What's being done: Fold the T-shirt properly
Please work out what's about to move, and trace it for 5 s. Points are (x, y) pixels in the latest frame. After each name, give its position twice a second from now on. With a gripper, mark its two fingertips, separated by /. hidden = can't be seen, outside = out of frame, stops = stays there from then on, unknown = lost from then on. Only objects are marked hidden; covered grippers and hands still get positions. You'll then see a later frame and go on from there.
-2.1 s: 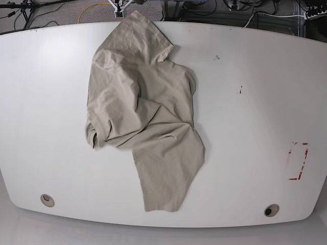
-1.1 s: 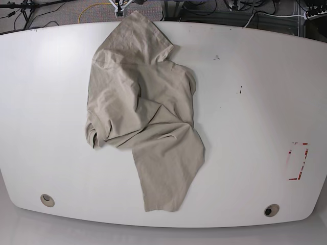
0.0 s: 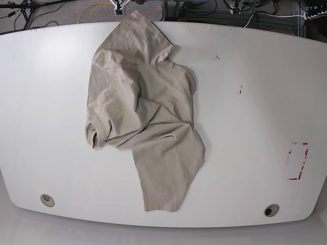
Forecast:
robot's left gripper: (232, 0)/(222, 0) (233, 4)/(223, 3) (234, 3)/(224, 3) (239, 3)/(229, 3) (248, 2)/(238, 3) (255, 6)/(245, 6) (258, 15)/(247, 14) (270, 21)/(258, 20) (272, 21)/(260, 20) (280, 19)/(267, 17) (281, 23)/(267, 21)

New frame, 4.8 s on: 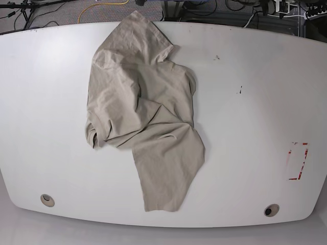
robot's left gripper: (281, 21)/(268, 19) (280, 27)/(266, 26) (279, 30)/(265, 29) (275, 34)/(261, 32) (279, 41)/(264, 40) (279, 48)/(263, 47) (280, 57)/(264, 55) (282, 72)/(266, 71) (279, 71)/(263, 70) (279, 74)/(263, 74) (276, 81)/(260, 80)
robot's right gripper: outside (105, 4)/(103, 4) (102, 12)/(100, 12) (103, 14)/(100, 14) (104, 24)/(100, 25) (110, 40)/(94, 41) (112, 48)/(95, 50) (120, 62)/(103, 64) (123, 61)/(106, 64) (121, 68)/(104, 70) (118, 80)/(101, 82)

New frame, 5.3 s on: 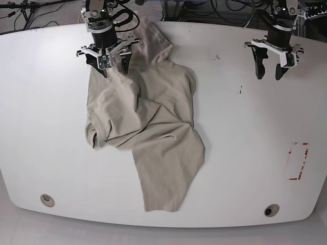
robot's left gripper: (278, 82)/(262, 81) (281, 87)/(265, 86) (279, 86)/(263, 85) (279, 86)/(263, 85) (278, 85)/(262, 84) (273, 96)/(254, 94) (273, 92)/(255, 90) (273, 90)/(255, 88) (263, 90)/(246, 87) (260, 89)/(243, 86) (259, 93)/(241, 89)
robot's right gripper: (124, 75)/(107, 77) (136, 72)/(119, 76) (140, 87)/(124, 90) (143, 82)/(127, 86) (134, 77)/(117, 79) (129, 96)/(110, 98) (108, 123)/(99, 124) (113, 104)/(113, 104) (136, 121)/(131, 122) (149, 138)/(148, 139) (144, 143)/(129, 150)

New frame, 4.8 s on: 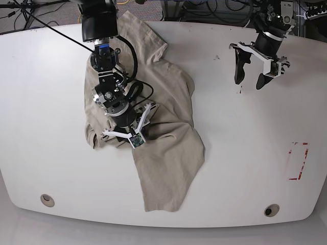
beige T-shirt: (144, 109) (144, 109) (144, 109) (144, 109) (144, 109) (146, 108) (149, 106) stops
robot's left gripper: (258, 91)/(240, 87) (253, 99)/(235, 95) (241, 94)/(223, 89) (228, 91)/(210, 85) (228, 92)/(211, 85) (231, 90)/(213, 84) (221, 87)/(204, 81) (226, 86)/(209, 80) (224, 86)/(207, 80) stops
robot's right gripper: (145, 141)/(138, 145) (136, 153)/(117, 158) (126, 161)/(104, 166) (119, 172)/(100, 175) (112, 169)/(94, 171) (135, 147)/(120, 150) (129, 152)/(109, 156) (111, 153)/(92, 153) (103, 148)/(85, 147) (106, 156)/(89, 154) (110, 154)/(93, 153)

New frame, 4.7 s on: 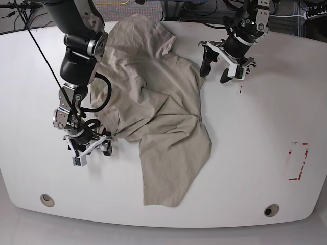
robot's left gripper: (222, 85)/(205, 79) (221, 86)/(204, 80) (223, 83)/(206, 77) (223, 84)/(206, 79) (225, 86)/(208, 80) (225, 87)/(208, 81) (223, 88)/(207, 82) (210, 84)/(194, 76) (209, 85)/(194, 79) (199, 92)/(185, 87) (187, 86)/(186, 86)
robot's right gripper: (107, 157)/(90, 155) (115, 155)/(97, 155) (109, 142)/(92, 143) (108, 139)/(91, 140) (111, 136)/(94, 138) (104, 136)/(100, 136) (103, 136)/(102, 136) (103, 136)/(102, 136) (106, 136)/(105, 136) (106, 136)/(105, 136) (105, 139)/(104, 139)

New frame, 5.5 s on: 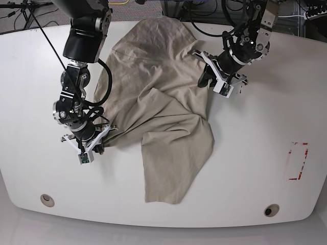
beige T-shirt: (158, 106) (168, 117) (174, 151) (191, 187) (232, 219) (230, 217) (188, 168) (187, 130) (185, 116) (183, 108) (180, 100)
robot's left gripper: (201, 90)/(200, 89) (231, 106)/(230, 106) (259, 143)/(258, 143) (287, 206)/(286, 205) outside outside (280, 176)/(280, 175) (262, 109)/(261, 109) (258, 72)/(257, 72) (260, 60)/(256, 59) (268, 61)/(249, 56)
robot's right gripper: (101, 151)/(100, 151) (95, 170)/(94, 170) (88, 202)/(87, 202) (81, 243)/(79, 243) outside outside (72, 194)/(70, 194) (77, 144)/(76, 144) (78, 109)/(77, 109) (86, 94)/(85, 94) (85, 94)/(84, 94)

